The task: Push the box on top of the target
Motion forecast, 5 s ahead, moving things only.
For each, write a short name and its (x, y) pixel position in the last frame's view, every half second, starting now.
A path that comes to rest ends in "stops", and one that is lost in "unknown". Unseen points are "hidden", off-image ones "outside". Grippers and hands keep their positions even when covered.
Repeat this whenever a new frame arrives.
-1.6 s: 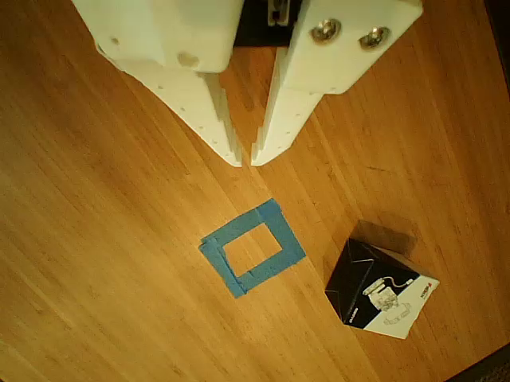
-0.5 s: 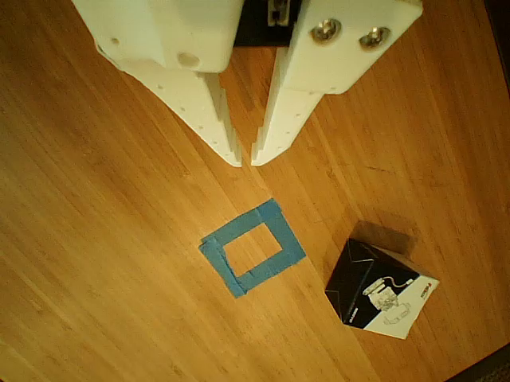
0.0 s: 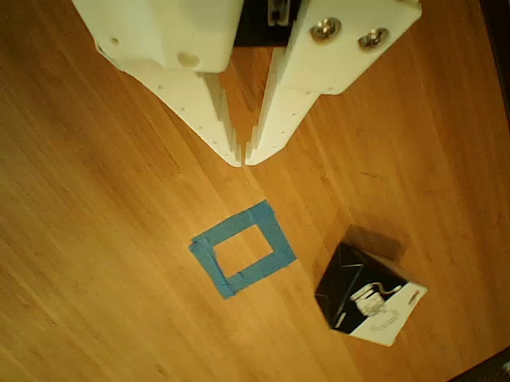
black and white box: (368, 294) (326, 271) (283, 247) (241, 224) (222, 158) (217, 108) (233, 83) (232, 50) (236, 43) (256, 51) (291, 59)

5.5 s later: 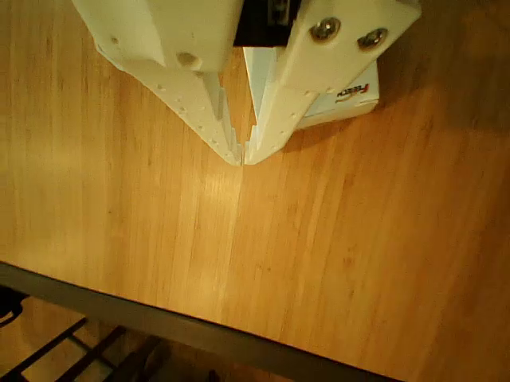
black and white box: (308, 62) (298, 59) (289, 57) (302, 57) (321, 60) (317, 59) (323, 70) (334, 80) (315, 56) (264, 50) (215, 69)

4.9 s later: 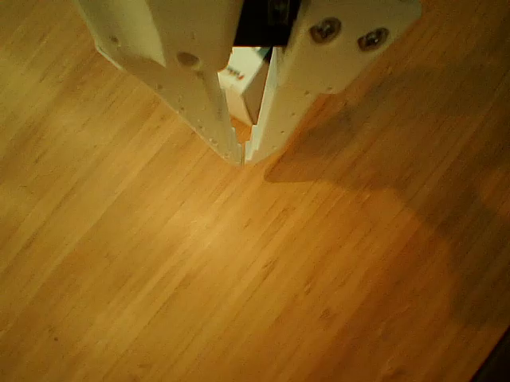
black and white box: (217, 64) (209, 92) (242, 97) (257, 105) (247, 105) (237, 103) (231, 105) (226, 110) stops

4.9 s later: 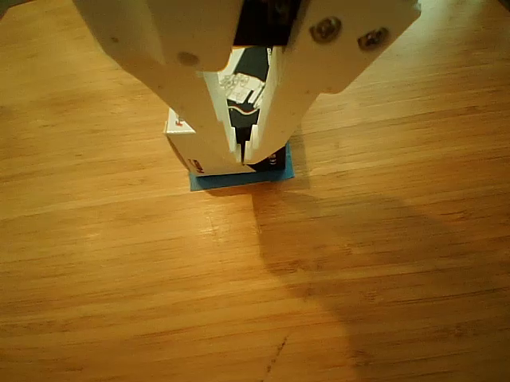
black and white box: (229, 109) (207, 107) (186, 106) (213, 139) (190, 221) (193, 248) (208, 251) (206, 244) (206, 239) stops

